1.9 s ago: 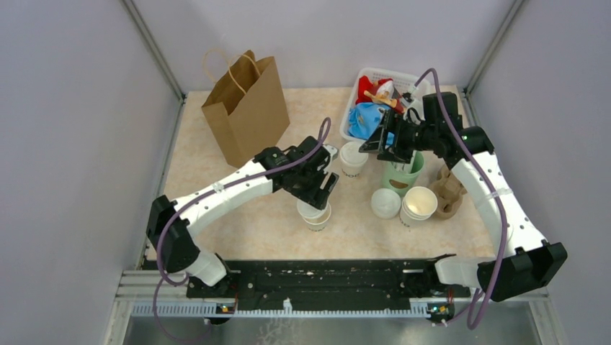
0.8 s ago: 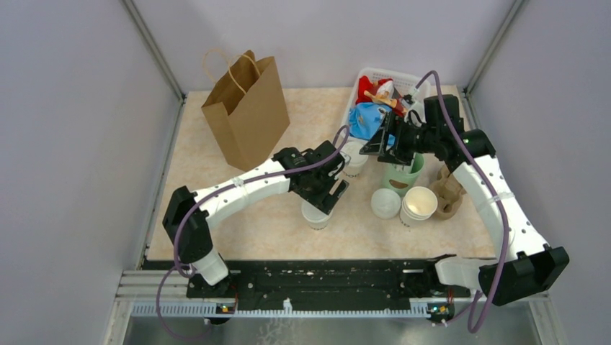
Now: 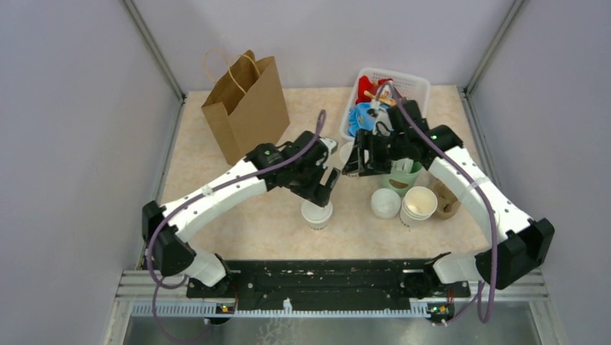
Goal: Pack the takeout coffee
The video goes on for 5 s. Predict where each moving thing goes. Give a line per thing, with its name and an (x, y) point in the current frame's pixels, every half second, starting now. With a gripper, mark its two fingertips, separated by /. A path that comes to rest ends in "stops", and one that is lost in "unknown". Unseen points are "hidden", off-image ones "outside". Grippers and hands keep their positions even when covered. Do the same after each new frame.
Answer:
robot's left gripper: (302, 189)/(325, 201) (293, 204)/(308, 205) (299, 208)/(309, 208) (300, 210)/(307, 209) (301, 212)/(307, 212) (298, 202)/(310, 202) (292, 212)/(301, 211) (297, 212)/(303, 211) (303, 202)/(310, 201) (294, 188)/(312, 188) (297, 211)/(309, 208)
robot's right gripper: (344, 172)/(359, 173) (335, 210)/(339, 210) (333, 209)/(337, 210) (332, 208)/(335, 208) (331, 209)/(334, 210) (334, 207)/(340, 208) (320, 201)/(331, 203) (325, 206)/(330, 208) (326, 211)/(333, 214) (327, 205)/(341, 212) (328, 195)/(336, 199)

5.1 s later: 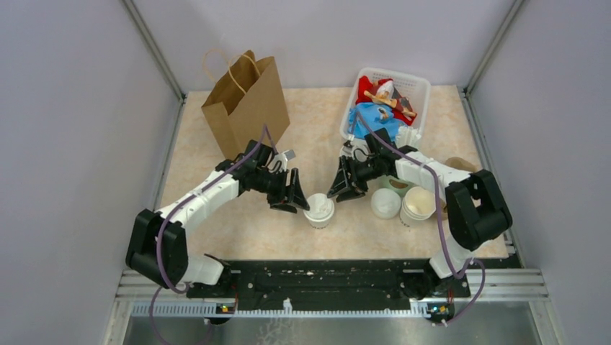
white paper coffee cup: (319, 213) (319, 213) (319, 213) (319, 214) (318, 214) (318, 215) (318, 215) (319, 215) (320, 215) (324, 211) (345, 193)
white cup lid: (319, 207) (319, 207) (319, 208) (319, 209) (318, 208) (318, 210) (318, 211) (319, 211) (320, 210) (324, 206) (344, 187)
robot's left gripper: (297, 211)/(309, 208) (301, 216)/(309, 214) (299, 209)/(309, 208) (301, 214)/(308, 212) (298, 202)/(309, 200) (299, 211)/(307, 210) (280, 182)/(301, 183) (252, 175)/(277, 176) stops
robot's right gripper: (328, 196)/(336, 200) (328, 199)/(334, 202) (327, 198)/(335, 202) (325, 201)/(330, 203) (325, 192)/(337, 196) (328, 201)/(337, 205) (313, 202)/(337, 195) (308, 217)/(333, 202) (308, 219)/(332, 203) (313, 215)/(333, 201) (338, 190)/(361, 183)

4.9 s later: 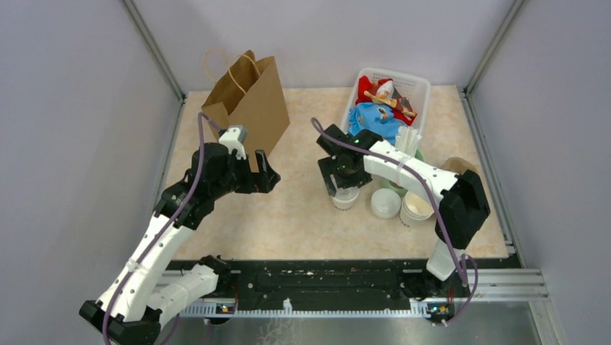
brown paper bag: (247, 112) (247, 112) (247, 112) (252, 111) (260, 129) (269, 146) (276, 152) stops
robot's left gripper: (253, 176)/(279, 176) (245, 144)/(274, 143) (217, 95)/(248, 91) (244, 82)/(252, 80) (251, 90)/(251, 90) (274, 120)/(278, 121) (277, 119)/(302, 131) (267, 117)/(294, 129) stops
robot's right gripper: (335, 194)/(357, 186) (334, 183)/(362, 174) (337, 147)/(367, 138) (355, 132)/(385, 125) (392, 113)/(426, 116) (475, 164)/(498, 183) (458, 192)/(467, 199) (461, 189)/(464, 192) stops

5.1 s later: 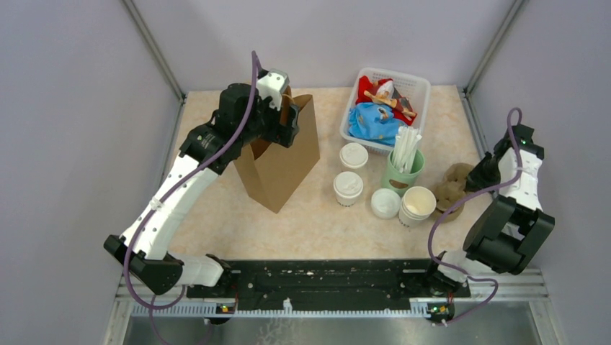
robot's right gripper: (467, 191)/(467, 191) (466, 185)/(473, 191) (460, 189)/(473, 200) (460, 194)/(472, 202) (460, 190)/(472, 198) (459, 192)/(471, 199) (461, 193)/(469, 198) (465, 189)/(472, 193) (471, 183)/(478, 187) (458, 190)/(473, 198) (458, 190)/(472, 198)

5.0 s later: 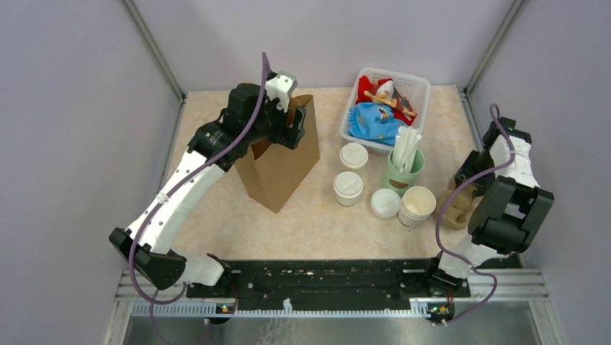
cardboard cup carrier: (463, 195) (463, 195) (463, 196) (463, 192) (473, 164) (471, 93) (409, 75) (363, 62) (356, 60) (353, 61) (348, 66)
robot's left gripper: (277, 120)/(303, 132) (277, 120)/(303, 132) (277, 120)/(303, 132) (277, 120)/(303, 132) (278, 120)/(304, 132) (281, 112)/(309, 121) (294, 100)/(314, 103) (310, 89)/(325, 89) (314, 84)/(323, 84) (318, 82)/(321, 82) (317, 86)/(317, 86)
robot's right gripper: (458, 190)/(472, 197) (459, 193)/(471, 199) (461, 195)/(469, 199) (464, 191)/(472, 196) (474, 165)/(482, 170) (466, 90)/(473, 95) (382, 67)/(385, 75) (364, 59)/(364, 69) (357, 57)/(357, 66) (355, 58)/(355, 67) (373, 72)/(388, 85)

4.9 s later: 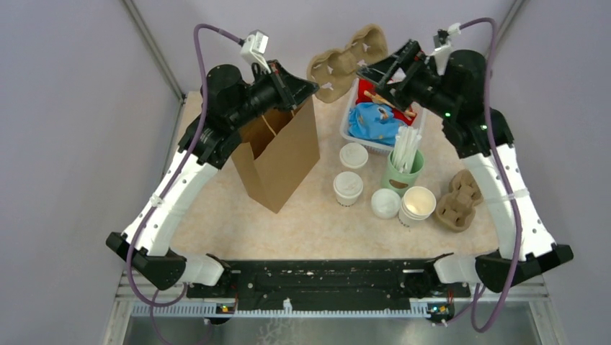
brown paper bag: (277, 152) (277, 152) (277, 152) (277, 152) (277, 152) (277, 152) (277, 152) (267, 157) (270, 172) (273, 183) (274, 184)
cardboard cup carrier: (347, 63) (349, 87) (349, 98) (347, 99) (355, 96) (367, 87) (373, 84) (334, 84) (309, 93) (296, 109) (303, 111)
robot's left gripper: (317, 84)/(317, 84) (311, 102)/(311, 102) (312, 112)/(312, 112) (309, 112)/(309, 112) (309, 113)/(309, 113) (258, 108)/(280, 101) (269, 108)/(281, 106) (270, 112)/(270, 112) (272, 130)/(272, 130) (281, 136)/(281, 136) (253, 129)/(280, 136)
robot's right gripper: (360, 70)/(376, 86) (395, 77)/(398, 82) (393, 79)/(392, 81) (390, 87)/(389, 90) (388, 87)/(388, 87) (408, 75)/(408, 75) (409, 74)/(409, 74) (367, 62)/(367, 62) (340, 72)/(340, 72) (320, 88)/(321, 88) (328, 90)/(328, 90)

